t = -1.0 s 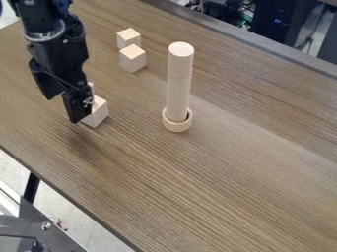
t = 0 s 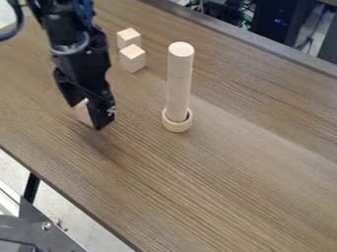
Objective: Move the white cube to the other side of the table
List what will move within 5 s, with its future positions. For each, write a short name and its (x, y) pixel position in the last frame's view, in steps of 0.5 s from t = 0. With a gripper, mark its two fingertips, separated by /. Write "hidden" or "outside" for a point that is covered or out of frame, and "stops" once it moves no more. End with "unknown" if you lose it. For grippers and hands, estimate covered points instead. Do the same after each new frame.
pale wooden cube with peg: (92, 110) (95, 105) (98, 98) (102, 97) (108, 98) (108, 98) (108, 98) (109, 96) (113, 85) (116, 71) (117, 47)
black robot gripper: (77, 103)/(103, 124) (83, 97)/(108, 118) (85, 88)/(110, 110) (83, 90)/(108, 112) (78, 96)/(103, 118) (83, 99)/(103, 118) (87, 103)/(102, 119) (91, 103)/(103, 117) (94, 92)/(106, 104) (97, 78)/(109, 89) (99, 55)/(111, 65)

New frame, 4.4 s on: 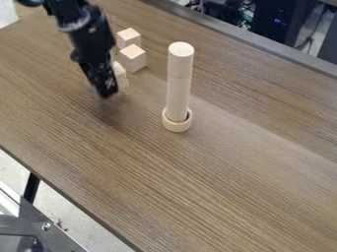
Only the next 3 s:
pale wooden cube with peg: (116, 76) (117, 52) (118, 28) (123, 21) (130, 27) (151, 38) (170, 46)
black robot gripper: (96, 83)/(108, 94) (99, 60)/(111, 70) (101, 37)/(113, 46) (106, 30)/(118, 40) (114, 35)/(126, 44) (117, 35)/(132, 48) (118, 34)/(135, 49)

